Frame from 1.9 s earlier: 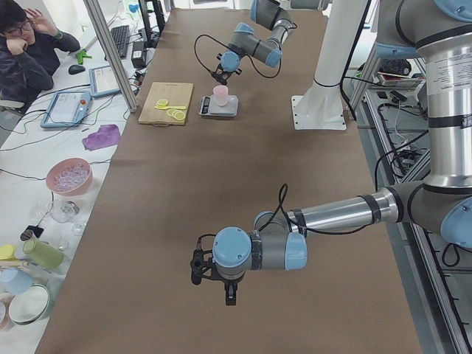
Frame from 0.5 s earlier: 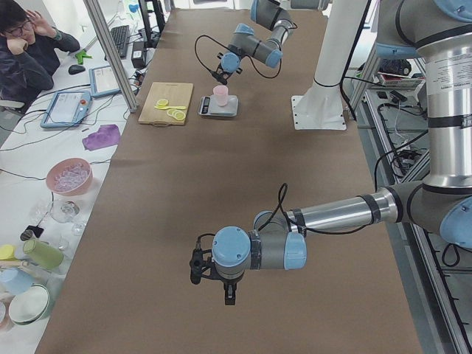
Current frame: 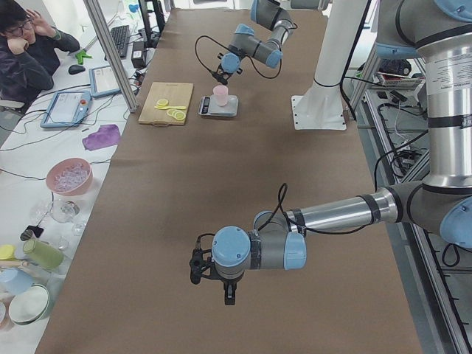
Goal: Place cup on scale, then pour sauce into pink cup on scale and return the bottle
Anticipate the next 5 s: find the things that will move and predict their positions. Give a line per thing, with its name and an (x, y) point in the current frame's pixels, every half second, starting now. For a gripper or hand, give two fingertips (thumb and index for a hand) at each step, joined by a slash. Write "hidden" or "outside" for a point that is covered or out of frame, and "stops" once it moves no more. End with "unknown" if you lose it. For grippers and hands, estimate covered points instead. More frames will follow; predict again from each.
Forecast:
clear glass sauce bottle: (222, 77) (222, 77) (222, 77) (223, 77) (226, 69) (229, 62) (231, 56) (229, 55) stops
right gripper (far arm): (217, 80)/(225, 83) (217, 79)/(225, 83) (217, 79)/(225, 83) (218, 79)/(226, 83) (221, 70)/(230, 75) (224, 62)/(235, 67) (226, 55)/(238, 61) (223, 53)/(236, 58) (220, 50)/(234, 55) stops
hand on the right: (33, 24)/(27, 11) (33, 24)/(27, 11) (33, 24)/(27, 11) (32, 24)/(27, 10) (33, 24)/(27, 12) (33, 25)/(28, 14) (33, 28)/(29, 17) (33, 35)/(31, 24) (33, 42)/(32, 32) (34, 48)/(32, 37) (35, 54)/(32, 42)

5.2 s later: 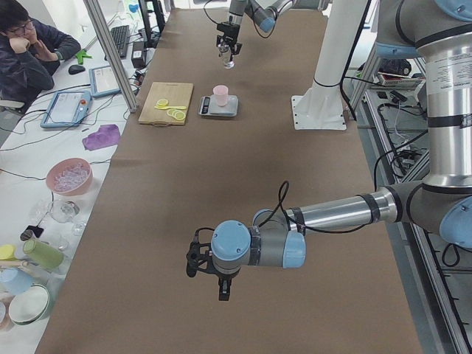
clear glass sauce bottle: (226, 54) (225, 55) (224, 56) (223, 57) (222, 59) (222, 60) (221, 63) stops
right gripper (far arm): (219, 51)/(232, 55) (218, 52)/(231, 55) (217, 53)/(230, 56) (216, 54)/(229, 56) (216, 56)/(228, 58) (216, 58)/(228, 59) (215, 61)/(227, 63) (216, 61)/(227, 63) stops
hand on the right: (35, 56)/(32, 44) (35, 56)/(32, 44) (35, 56)/(32, 44) (35, 56)/(32, 44) (35, 56)/(32, 44) (36, 57)/(32, 46) (43, 63)/(37, 58) (45, 65)/(42, 64) (47, 66)/(48, 69) (49, 67)/(52, 73) (50, 68)/(55, 74)

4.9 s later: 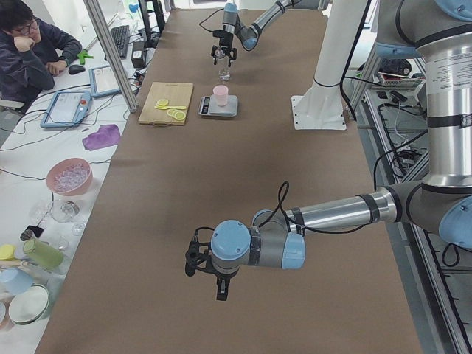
left gripper (near arm): (221, 300)/(221, 296) (222, 300)/(222, 296) (222, 300)/(222, 296) (222, 300)/(222, 296) (222, 300)/(222, 296) (222, 300)/(222, 296) (222, 289)/(222, 286) (222, 271)/(222, 267) (223, 253)/(222, 249) (219, 251)/(219, 248) (217, 255)/(217, 252)
right gripper (far arm): (215, 63)/(230, 65) (216, 63)/(231, 64) (218, 62)/(233, 64) (219, 60)/(233, 62) (217, 55)/(231, 56) (215, 51)/(228, 51) (212, 45)/(223, 45) (208, 39)/(214, 39) (205, 33)/(207, 33) (207, 26)/(210, 26) (215, 19)/(217, 19)
hand on the left: (29, 40)/(33, 43) (29, 40)/(34, 42) (30, 39)/(34, 42) (31, 38)/(35, 41) (32, 36)/(38, 38) (34, 34)/(40, 35) (35, 33)/(41, 34) (35, 34)/(42, 36) (35, 34)/(42, 37) (36, 30)/(45, 36) (39, 28)/(49, 34)

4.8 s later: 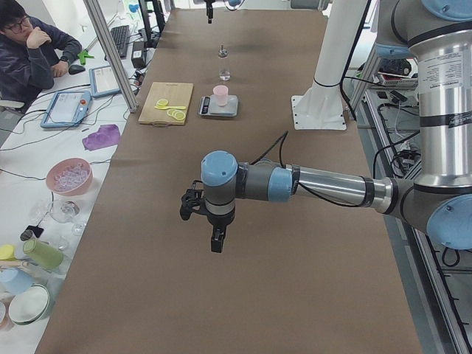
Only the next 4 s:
green plastic clamp: (85, 55) (85, 55) (84, 55) (82, 55) (79, 53) (71, 43) (62, 33) (52, 27) (46, 27)
left gripper (near arm): (216, 251)/(217, 249) (217, 260)/(218, 256) stops
right gripper (far arm): (209, 23)/(211, 23) (221, 14)/(223, 14) (227, 10)/(229, 10) (230, 10)/(233, 10) (233, 9)/(236, 9) (235, 9)/(237, 9) stops
hand on the left: (36, 29)/(46, 35) (42, 27)/(52, 33) outside outside outside outside outside (46, 24)/(54, 27) (39, 24)/(46, 26)
hand on the right: (54, 70)/(57, 76) (55, 70)/(57, 76) (62, 66)/(65, 70) (72, 59)/(77, 61) (80, 54)/(86, 53) outside outside outside outside

